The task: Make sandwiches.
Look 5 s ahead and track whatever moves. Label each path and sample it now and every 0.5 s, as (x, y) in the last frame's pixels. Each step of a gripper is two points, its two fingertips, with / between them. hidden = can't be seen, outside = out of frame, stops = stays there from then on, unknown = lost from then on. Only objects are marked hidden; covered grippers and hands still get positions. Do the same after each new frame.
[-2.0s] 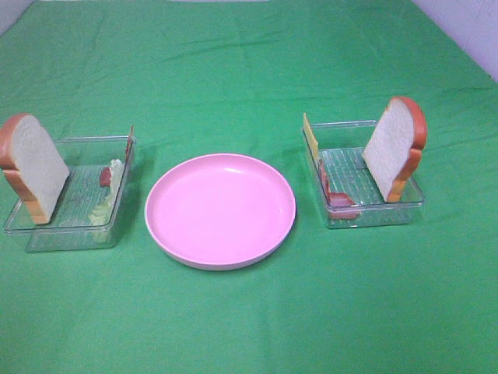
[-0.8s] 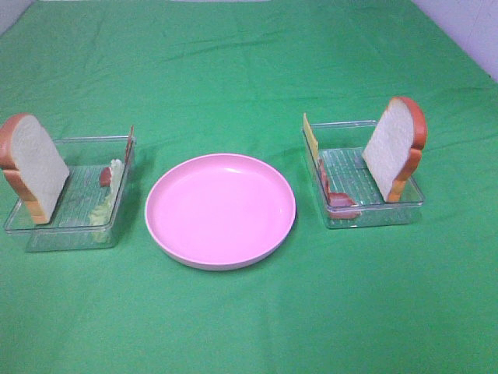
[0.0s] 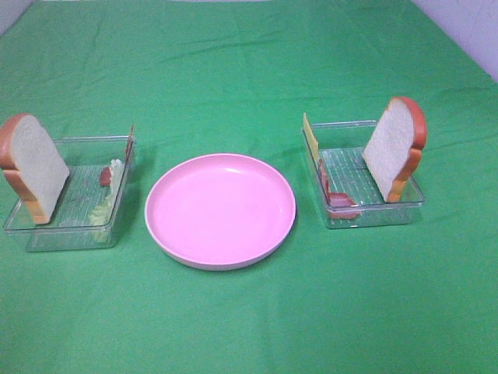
white bread slice: (33, 168) (33, 168) (33, 168) (33, 168) (33, 168) (33, 168) (27, 154) (38, 74) (145, 84) (222, 150) (243, 187)
left gripper: outside outside outside outside outside (14, 150)/(41, 150) (5, 136)/(31, 134) (7, 54)/(30, 46) (118, 67)/(143, 58) (197, 135)/(221, 127) (219, 171)/(243, 165)

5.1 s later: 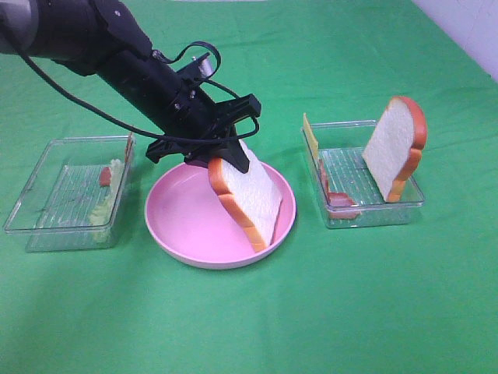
white bread slice: (245, 195) (233, 200) (222, 214) stops
pale green lettuce leaf: (107, 201) (107, 201) (107, 201) (107, 201) (107, 201) (108, 200) (109, 194) (110, 188) (135, 175) (223, 144) (250, 180)
left gripper: (221, 178)/(246, 172) (192, 171)/(253, 164) (154, 121)/(213, 120) (98, 115)/(163, 123) (89, 138)/(151, 147) (71, 181)/(130, 193) (84, 180)/(124, 188) (98, 179)/(118, 183) (130, 170)/(136, 171) (217, 139)/(222, 139) (231, 178)/(236, 177)

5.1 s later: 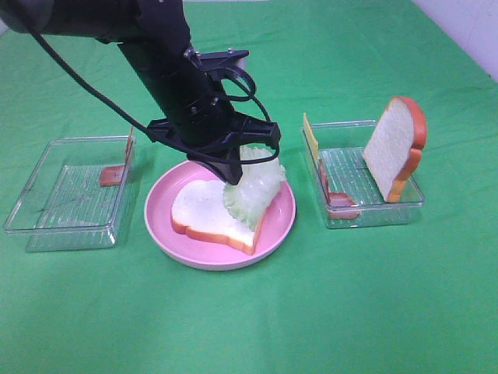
pale green lettuce leaf: (253, 185) (229, 195) (216, 204) stops
bacon strip: (120, 162) (120, 162) (120, 162) (120, 162) (120, 162) (120, 162) (120, 162) (118, 158) (135, 156) (201, 161) (268, 166)
left gripper: (232, 184)/(237, 182) (205, 188)/(210, 188) (177, 175)/(223, 185) (131, 135)/(190, 142) (90, 103)/(154, 106) (93, 141)/(147, 144) (105, 151)/(141, 154) (113, 141)/(132, 142) (136, 135)/(142, 135) (199, 141)/(204, 140) (261, 146)/(266, 145)

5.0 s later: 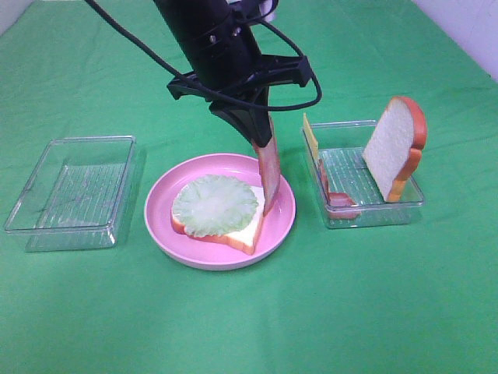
bacon strip: (268, 166) (245, 183) (220, 193) (209, 197) stops
left gripper: (261, 146)/(266, 145) (227, 163)/(233, 163) (194, 167)/(209, 170) (171, 156)/(216, 175) (134, 52)/(204, 71) (43, 11)/(103, 33) outside outside outside outside outside

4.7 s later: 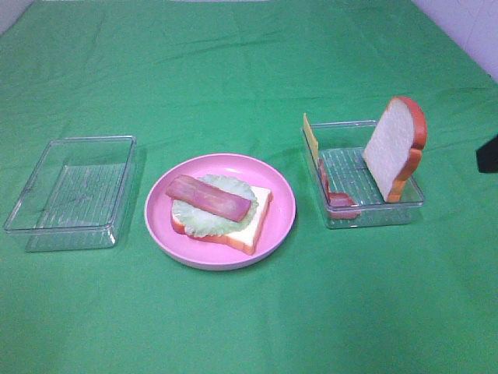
bacon strip: (335, 196) (335, 196) (335, 196) (336, 195) (332, 189) (270, 181) (207, 173) (191, 178) (220, 194) (230, 201) (231, 203)
right gripper: (479, 167)/(496, 171) (379, 136)/(423, 134) (320, 145)/(363, 144) (319, 178)/(350, 176) (322, 173)/(327, 173) (262, 164)/(267, 166) (202, 156)/(206, 159) (194, 163)/(198, 166) (218, 177)/(245, 178) (226, 164)/(273, 163) (265, 127)/(312, 119)

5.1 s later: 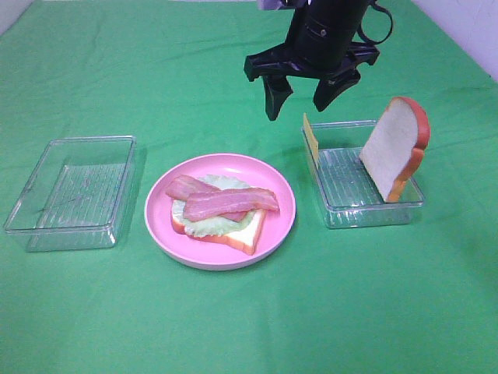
yellow cheese slice: (311, 142) (311, 142) (313, 143) (287, 123) (256, 113) (199, 169) (202, 191) (218, 206) stops
right gripper: (272, 120)/(320, 111) (284, 135)/(322, 126) (307, 144)/(324, 141) (284, 118)/(295, 117) (257, 102)/(262, 104) (201, 151)/(206, 156) (214, 178)/(219, 182) (210, 172)/(254, 181) (270, 115)/(321, 116) (333, 79)/(391, 75) (372, 87)/(431, 84)

